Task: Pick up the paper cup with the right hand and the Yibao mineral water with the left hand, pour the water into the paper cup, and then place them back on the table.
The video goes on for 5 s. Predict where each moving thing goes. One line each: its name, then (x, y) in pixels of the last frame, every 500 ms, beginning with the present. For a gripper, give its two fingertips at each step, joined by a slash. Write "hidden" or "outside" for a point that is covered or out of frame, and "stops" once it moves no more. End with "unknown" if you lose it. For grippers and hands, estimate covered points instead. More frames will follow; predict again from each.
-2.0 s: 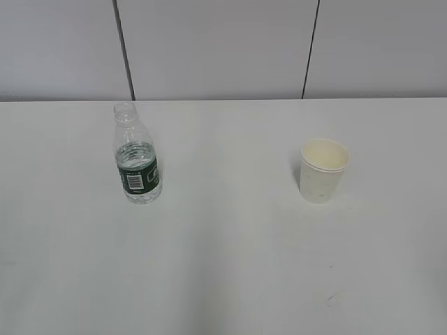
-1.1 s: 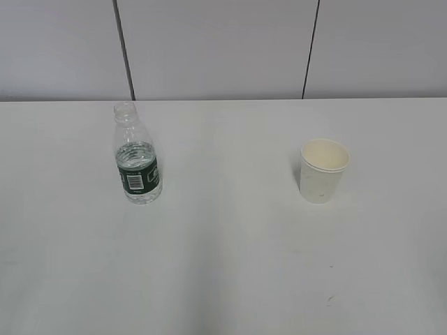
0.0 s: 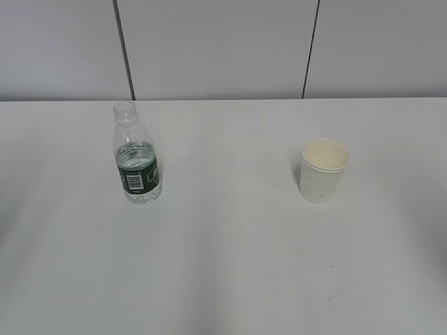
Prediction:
white paper cup: (323, 171) (323, 171) (323, 171) (323, 171) (323, 171) (323, 171) (323, 171) (324, 171) (324, 170) (322, 166) (316, 162)
robot's left gripper: outside outside outside outside/(7, 128) outside/(7, 128) outside/(12, 130) (2, 129)/(19, 133) (2, 129)/(19, 132) (4, 130)/(21, 134) stops
robot's right gripper: outside outside (435, 129)/outside (368, 158)/(404, 150) (368, 181)/(403, 177) (363, 182)/(397, 178) (356, 189)/(393, 183) (334, 186)/(366, 178) (319, 183)/(348, 174) (309, 176)/(336, 167) (303, 171)/(329, 161)

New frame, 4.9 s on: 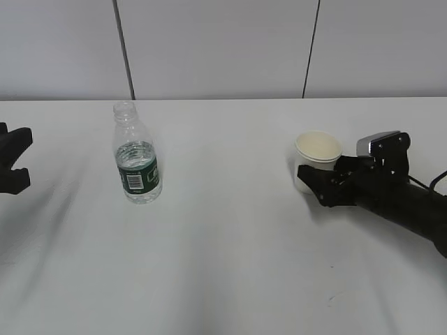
robot's left gripper: (7, 131)/(24, 135) (8, 131)/(24, 135) (8, 131)/(25, 136) (8, 131)/(25, 136) (8, 131)/(25, 136) (13, 134)/(30, 139) (49, 151)/(63, 157) (61, 174)/(84, 183) (90, 163)/(121, 180) (119, 154)/(148, 167) (131, 150)/(156, 161)
robot's right gripper: (304, 171)/(330, 162) (301, 173)/(326, 163) (301, 173)/(327, 163) (297, 164)/(322, 153) (296, 160)/(321, 149) (298, 160)/(318, 151) stops

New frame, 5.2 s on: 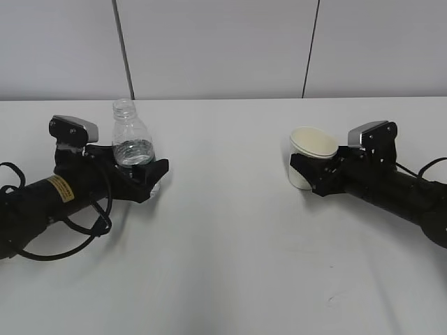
clear water bottle with green label: (135, 153) (135, 151) (142, 154) (140, 145) (137, 141) (140, 141) (138, 138) (133, 134) (129, 133) (128, 131) (127, 127)
white paper cup: (312, 158) (309, 161) (295, 171) (255, 182) (228, 187) (211, 190) (210, 184) (208, 180) (206, 176) (205, 178) (205, 183)
robot's left gripper: (136, 154)/(161, 165) (140, 155)/(156, 162) (148, 157)/(163, 166) (149, 149)/(163, 161) (132, 140)/(146, 156) (139, 142)/(150, 162) (136, 135)/(144, 156) (131, 128)/(137, 149) (125, 126)/(130, 148) (127, 126)/(131, 148) (125, 124)/(127, 146)
robot's right gripper: (297, 160)/(317, 151) (296, 161)/(315, 152) (282, 175)/(298, 163) (243, 189)/(254, 172) (219, 192)/(229, 174) (200, 197)/(210, 178) (199, 191)/(209, 173) (197, 187)/(208, 169) (196, 184)/(206, 166) (195, 184)/(204, 167) (195, 190)/(204, 173)

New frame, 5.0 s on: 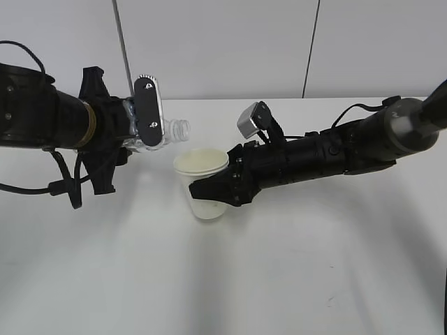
robot's left gripper: (125, 124)/(127, 146) (124, 120)/(124, 142) (123, 117)/(122, 139) (123, 116)/(122, 138) (121, 114)/(119, 136) (121, 113)/(119, 136) (121, 113)/(119, 135) (121, 112)/(119, 134) (122, 111)/(120, 133) (128, 113)/(125, 134) (129, 112)/(125, 134)

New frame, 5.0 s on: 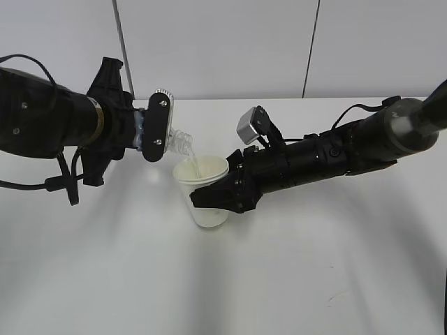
clear water bottle with green label: (131, 127) (130, 126) (128, 125) (124, 123) (117, 118) (112, 110) (110, 100) (108, 85) (115, 81) (123, 88) (119, 109)
white paper cup: (205, 191) (205, 190) (203, 180) (209, 170) (223, 158) (231, 149) (231, 142) (231, 139) (231, 138) stops
robot's left gripper: (129, 112)/(125, 134) (128, 112)/(126, 134) (123, 116)/(127, 138) (119, 119)/(132, 137) (114, 123)/(132, 133) (105, 121)/(123, 129) (105, 104)/(121, 111) (118, 97)/(133, 102) (121, 89)/(134, 93) (131, 94)/(143, 100) (127, 115)/(138, 120)
robot's right gripper: (196, 198)/(203, 180) (196, 198)/(203, 180) (194, 189)/(202, 172) (195, 176)/(206, 161) (216, 156)/(229, 146) (219, 150)/(232, 140) (219, 142)/(232, 133) (219, 142)/(232, 133) (219, 139)/(233, 131) stops

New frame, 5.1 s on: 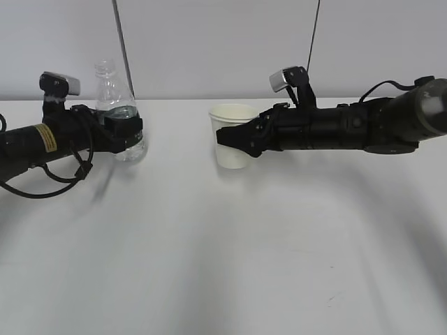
clear water bottle with green label: (119, 112) (121, 121) stops
white paper cup: (234, 135) (235, 132) (243, 131) (258, 130) (273, 128) (288, 127) (302, 125) (302, 132) (302, 137) stops
robot's left gripper: (128, 117)/(139, 122) (130, 126)/(141, 131) stops
robot's right gripper: (221, 137)/(235, 129) (221, 132)/(236, 125) (225, 135)/(240, 126) (236, 129)/(253, 119) (260, 125)/(279, 118) (279, 131)/(300, 125) (287, 124)/(309, 119) (288, 136)/(311, 131) stops

